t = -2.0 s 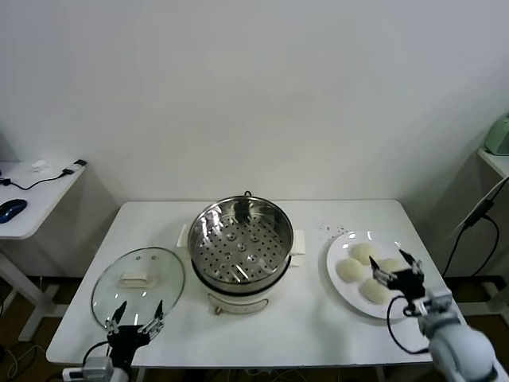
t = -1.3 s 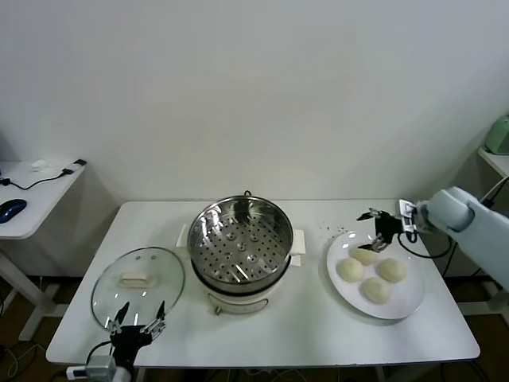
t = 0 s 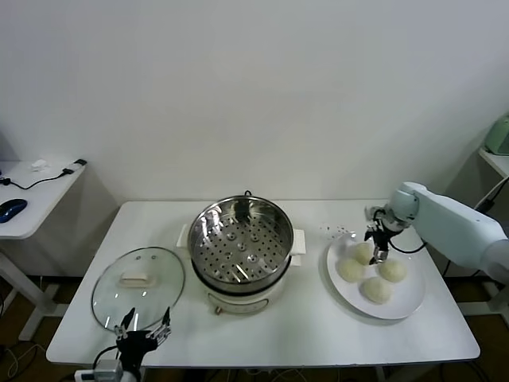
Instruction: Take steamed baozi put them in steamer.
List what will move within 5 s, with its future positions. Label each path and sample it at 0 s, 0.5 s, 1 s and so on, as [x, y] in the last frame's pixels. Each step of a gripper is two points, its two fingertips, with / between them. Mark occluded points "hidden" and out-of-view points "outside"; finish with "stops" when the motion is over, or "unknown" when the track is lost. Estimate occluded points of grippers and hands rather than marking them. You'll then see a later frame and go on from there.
white baozi: [365, 254] [345, 223] [324, 192] [250, 219] [244, 224] [242, 224] stops
white baozi: [350, 270] [350, 270] [350, 270] [350, 270] [350, 270] [350, 270] [350, 270] [350, 270] [350, 270] [346, 260] [336, 235]
robot's left gripper: [134, 308]/[168, 307] [136, 308]/[170, 307] [138, 307]/[173, 307] [144, 312]/[178, 312] [144, 316]/[178, 317] [144, 316]/[178, 317] [148, 315]/[182, 316] [150, 313]/[184, 314] [148, 316]/[182, 317] stops
robot's right gripper: [368, 243]/[371, 265] [367, 235]/[370, 252] [300, 179]/[311, 198] [241, 215]/[262, 225] [235, 217]/[255, 223] [229, 219]/[256, 227] [272, 192]/[298, 208] [361, 228]/[375, 257] [363, 254]/[368, 282] [353, 258]/[355, 282] [357, 251]/[359, 269]

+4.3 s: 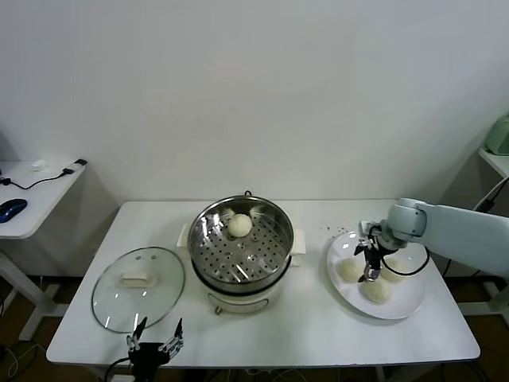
white baozi: [350, 270] [340, 245] [330, 219] [276, 219] [228, 236] [215, 244] stops
robot's left gripper: [147, 317]/[181, 318] [147, 318]/[181, 318] [149, 314]/[183, 315] [151, 311]/[186, 313] [155, 311]/[189, 313] [156, 310]/[190, 312] [155, 309]/[189, 310] [149, 304]/[183, 305] [148, 309]/[182, 310] stops
robot's right gripper: [357, 256]/[359, 283] [354, 261]/[355, 279] [344, 212]/[347, 231] [267, 208]/[269, 228] [225, 230]/[227, 250] [215, 232]/[216, 258] [248, 207]/[253, 235] [363, 225]/[372, 254] [381, 265]/[389, 294] [379, 274]/[385, 303] [376, 279]/[382, 301]

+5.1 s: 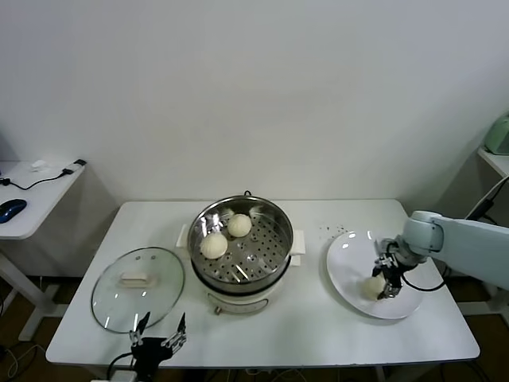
white baozi: [375, 288] [351, 228] [271, 219] [241, 265] [234, 269] stops
white baozi: [391, 270] [391, 270] [391, 270] [391, 270] [391, 270] [391, 270] [391, 270] [391, 270] [391, 270] [390, 262] [365, 225]
robot's right gripper: [375, 276]/[380, 298] [341, 212]/[352, 233] [258, 217]/[280, 230] [229, 262]/[254, 265] [217, 268]/[250, 270] [248, 222]/[279, 233] [361, 209]/[379, 234] [397, 242]/[407, 269] [395, 256]/[402, 282] [393, 259]/[397, 279] [361, 215]/[365, 236]

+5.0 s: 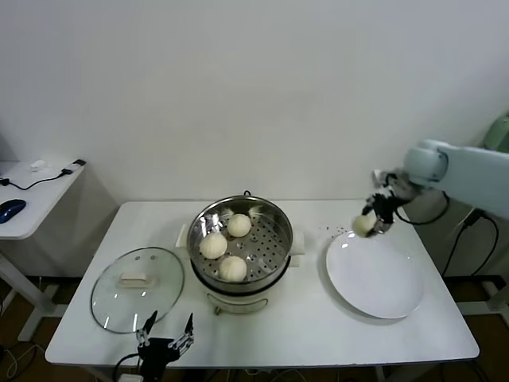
white baozi: [365, 225] [293, 211] [266, 237] [266, 244] stops
robot's left gripper: [157, 312]/[191, 314] [160, 308]/[194, 310] [160, 310]/[194, 311] [160, 310]/[194, 312] [158, 311]/[193, 313] [152, 301]/[187, 303] [143, 284]/[178, 284] [133, 273]/[169, 276] [105, 269]/[141, 277] [118, 277]/[135, 292] [124, 268]/[134, 284]
robot's right gripper: [361, 215]/[365, 236] [293, 203]/[297, 225] [268, 227]/[272, 248] [264, 232]/[270, 257] [254, 215]/[259, 243] [268, 150]/[257, 177] [332, 151]/[309, 167] [377, 205]/[349, 213] [383, 262]/[354, 265] [385, 281]/[356, 280] [388, 283]/[359, 282]

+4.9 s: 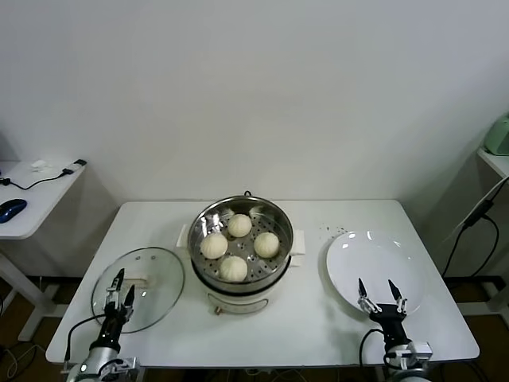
glass lid with white handle: [138, 290] [138, 290] [138, 290] [129, 276] [124, 255] [148, 233] [199, 233] [237, 237] [238, 239] [240, 241] [241, 242]
robot's left gripper: [123, 270]/[134, 286] [123, 261]/[131, 277] [129, 267]/[132, 274] [126, 267]/[127, 268] [102, 235]/[104, 236] [128, 205]/[130, 207] [186, 204]/[187, 206] [226, 208]/[227, 210] [236, 212]/[236, 214] [234, 213]/[234, 215] [235, 214]/[236, 219]

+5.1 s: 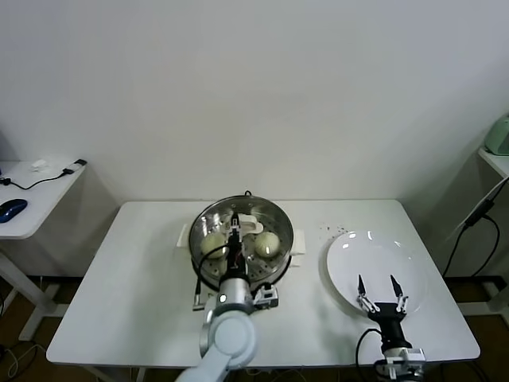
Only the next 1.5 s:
robot's left gripper: [236, 213]/[237, 221] [229, 205]/[240, 226] [168, 201]/[204, 215] [129, 247]/[163, 250]

